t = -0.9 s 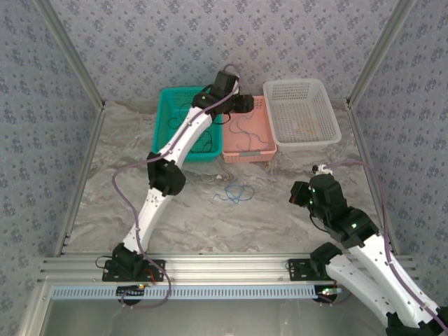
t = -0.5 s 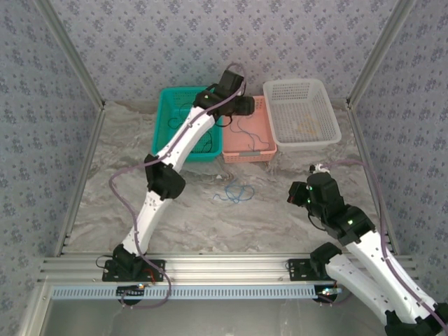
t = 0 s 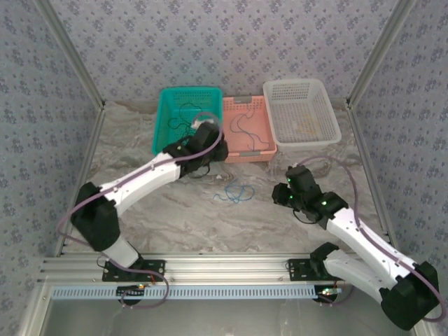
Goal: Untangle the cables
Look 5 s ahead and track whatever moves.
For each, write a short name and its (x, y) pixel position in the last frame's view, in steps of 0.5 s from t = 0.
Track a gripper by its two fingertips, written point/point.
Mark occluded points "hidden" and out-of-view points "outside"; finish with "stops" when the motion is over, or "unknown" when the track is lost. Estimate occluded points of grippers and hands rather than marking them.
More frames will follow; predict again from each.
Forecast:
blue cable: (237, 193) (237, 193) (237, 193) (237, 195) (235, 196) (233, 197) (233, 198) (235, 197) (238, 193) (238, 184) (243, 178)
robot's left gripper: (212, 149)/(223, 147) (216, 204)/(224, 196) (222, 206)/(226, 197) (223, 202)/(223, 202) (221, 202)/(221, 202) (220, 203)/(220, 203) (219, 203)/(219, 203) (218, 204)/(218, 204) (192, 207)/(192, 207) (157, 201)/(157, 201) (168, 185)/(168, 185)
robot's right gripper: (275, 192)/(278, 193) (261, 195)/(265, 196) (262, 192)/(266, 193) (244, 188)/(252, 190) (233, 186)/(239, 190) (229, 182)/(235, 186) (228, 182)/(233, 186) (231, 182)/(231, 183) (273, 155)/(273, 155) (324, 156)/(324, 156) (313, 155)/(313, 155)

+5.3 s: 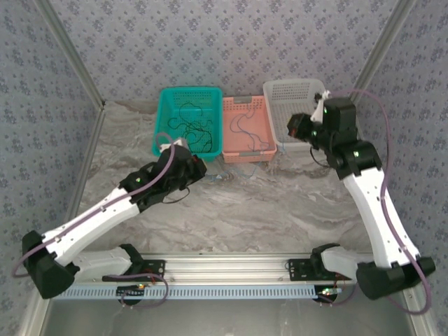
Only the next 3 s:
blue cable: (249, 169) (251, 135) (250, 133) (249, 137) stops
robot's left gripper: (203, 165)/(203, 165) (229, 138)/(229, 138) (235, 138)/(244, 133) (196, 126)/(218, 112) (139, 174)/(162, 159) (118, 173)/(145, 165) (115, 169)/(138, 162)
robot's right gripper: (291, 121)/(291, 121) (260, 75)/(261, 75) (251, 84)/(256, 87) (269, 68)/(291, 80) (311, 141)/(336, 154) (310, 167)/(335, 172) (303, 165)/(326, 168)

